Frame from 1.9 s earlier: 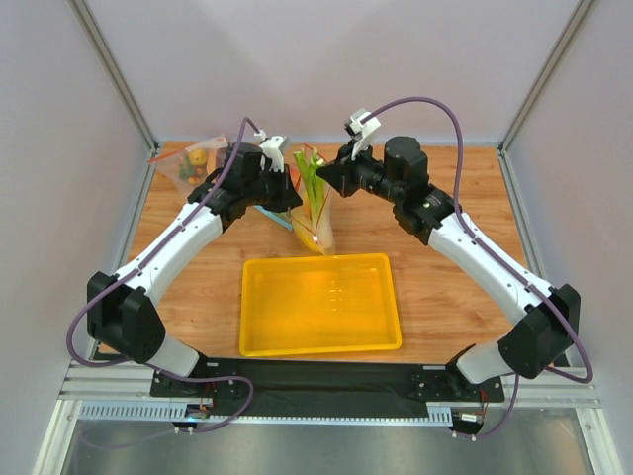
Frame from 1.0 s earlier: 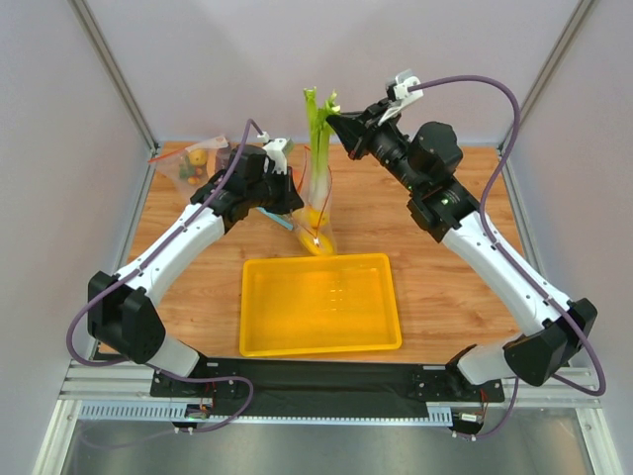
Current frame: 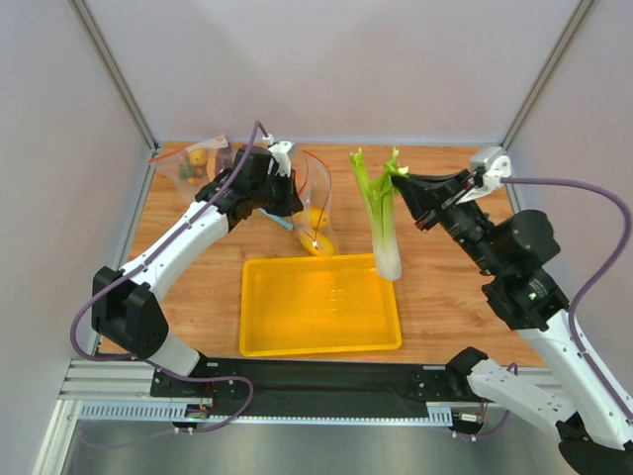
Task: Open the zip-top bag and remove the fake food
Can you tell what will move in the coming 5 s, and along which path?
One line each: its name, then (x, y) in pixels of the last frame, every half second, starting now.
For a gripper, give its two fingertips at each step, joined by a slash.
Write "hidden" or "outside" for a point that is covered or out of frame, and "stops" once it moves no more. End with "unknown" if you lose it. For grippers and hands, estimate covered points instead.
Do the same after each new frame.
celery stalk: (382, 214) (365, 234) (372, 252) (372, 253) (355, 272) (322, 300) (305, 310) stops
robot's right gripper: (394, 173)/(395, 173) (378, 215)/(378, 215) (382, 223)/(382, 223) (380, 234)/(381, 233) (349, 261)/(349, 261) (305, 300)/(305, 299) (283, 307)/(291, 294) (297, 284)/(313, 264) (325, 209)/(343, 195) (305, 195)/(317, 185) (299, 184)/(311, 178)

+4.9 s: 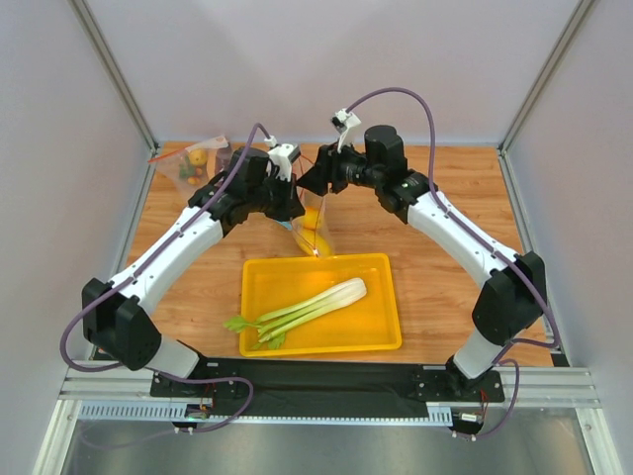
clear zip-top bag with orange zipper: (311, 208) (311, 214) (308, 217) (308, 221) (310, 224) (311, 225) (311, 223) (313, 223) (317, 221) (325, 219) (329, 221)
orange-yellow fake mango: (310, 218) (311, 218) (311, 220) (312, 221) (315, 221) (316, 224) (316, 223) (317, 223) (324, 221) (333, 224) (337, 226)
yellow fake fruit: (314, 243) (315, 243) (314, 243) (315, 243) (317, 241) (317, 240) (317, 239) (318, 238) (322, 242) (329, 244) (330, 244)
robot's left gripper: (304, 212)/(304, 212) (294, 218)/(294, 218) (292, 218)/(292, 218) (291, 217)/(291, 217) (288, 219)/(288, 219) (287, 219)/(287, 219) (289, 215)/(289, 215) (292, 219)/(292, 219) (294, 220)/(294, 220) (291, 214)/(300, 216) (298, 217)/(310, 221)
robot's right gripper: (299, 181)/(310, 175) (310, 194)/(323, 188) (295, 205)/(309, 195) (293, 218)/(305, 208) (297, 218)/(313, 204) (305, 221)/(320, 206) (301, 217)/(319, 199) (301, 223)/(318, 205) (314, 207)/(316, 204) (327, 218)/(332, 214) (325, 227)/(341, 215)

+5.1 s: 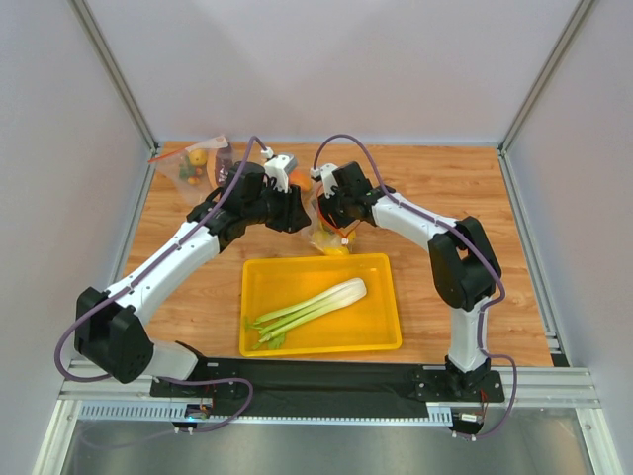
clear zip-top bag with orange zipper: (329, 222) (329, 224) (332, 222) (339, 196) (332, 206) (334, 209) (337, 209) (339, 208) (346, 205) (343, 206) (340, 220)
orange-yellow fake mango: (337, 227) (341, 231) (344, 230) (342, 201) (330, 199) (326, 207) (326, 210) (329, 208) (339, 201) (336, 199) (329, 216)
yellow fake fruit: (330, 244) (329, 246) (328, 245) (333, 223) (325, 234) (326, 242) (329, 244) (337, 244) (344, 241) (345, 235) (339, 244)
robot's left gripper: (299, 217)/(311, 221) (299, 217)/(311, 221) (298, 216)/(311, 221) (296, 210)/(311, 216) (290, 206)/(305, 211) (275, 194)/(292, 200) (283, 193)/(298, 201) (300, 202)/(300, 202) (299, 204)/(299, 204) (309, 209)/(309, 209) (318, 231)/(318, 231)
robot's right gripper: (326, 227)/(342, 215) (326, 232)/(343, 220) (331, 229)/(344, 221) (331, 191)/(345, 184) (322, 199)/(331, 191) (318, 206)/(323, 196) (318, 208)/(319, 199) (321, 206)/(321, 197) (334, 194)/(340, 188) (325, 193)/(336, 188) (315, 215)/(328, 207)

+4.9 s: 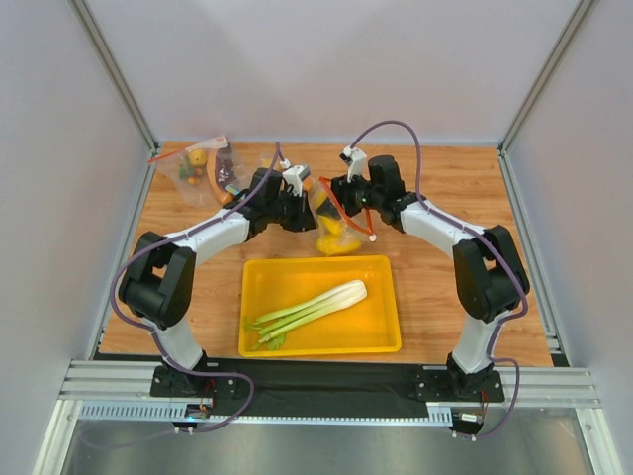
clear zip-top bag with orange zipper: (340, 220) (340, 223) (340, 224) (340, 224) (340, 225) (347, 222) (353, 221) (348, 221) (347, 226) (349, 232) (353, 233)
orange-yellow fake mango: (328, 214) (329, 222) (330, 225) (330, 227) (329, 229) (339, 217) (347, 213) (337, 213) (337, 223) (341, 233) (342, 237)
yellow fake fruit: (338, 243) (341, 245) (341, 245) (341, 245) (341, 245) (350, 244) (357, 246) (351, 244) (348, 247) (349, 251) (352, 251)
robot's right gripper: (319, 209)/(330, 204) (315, 214)/(336, 201) (319, 202)/(333, 189) (318, 221)/(333, 206) (320, 230)/(331, 219) (329, 218)/(342, 208) (338, 208)/(355, 200) (328, 205)/(341, 201) (312, 217)/(325, 210) (316, 231)/(333, 219) (329, 237)/(347, 223)

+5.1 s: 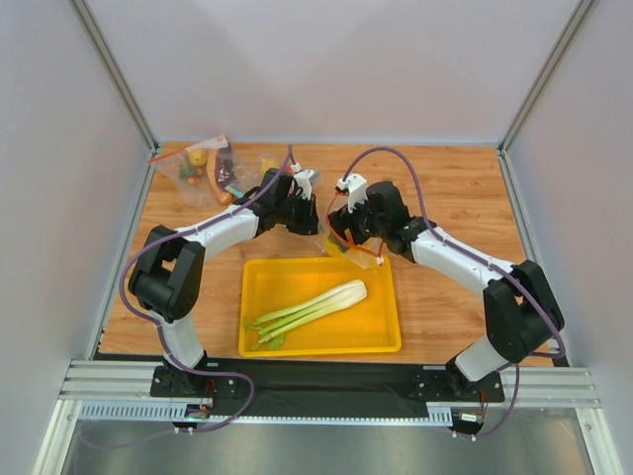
orange-yellow fake mango: (342, 237) (341, 239) (341, 240) (340, 240) (340, 239) (349, 230) (348, 219) (306, 264) (277, 289) (277, 296) (278, 297)
robot's right gripper: (330, 238)/(350, 222) (333, 221)/(349, 207) (329, 241)/(342, 228) (332, 246)/(351, 230) (337, 251)/(351, 238) (341, 233)/(358, 221) (348, 224)/(364, 212) (305, 275)/(317, 256) (268, 304)/(279, 289) (263, 306)/(280, 283) (296, 253)/(321, 225)

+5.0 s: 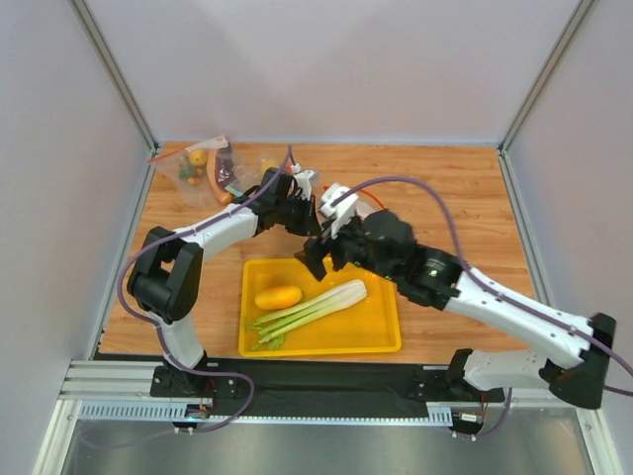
clear zip-top bag with orange zipper: (360, 224) (364, 222) (363, 227) (361, 233) (358, 234) (352, 230) (348, 231) (349, 233) (352, 230) (352, 233) (353, 237)
robot's right gripper: (296, 253)/(321, 225) (358, 187)/(379, 182) (355, 203)/(373, 198) (343, 234)/(357, 227) (334, 246)/(349, 238) (328, 242)/(346, 231) (326, 243)/(345, 231) (328, 249)/(348, 235) (330, 237)/(350, 225) (335, 241)/(354, 231) (336, 251)/(357, 237)

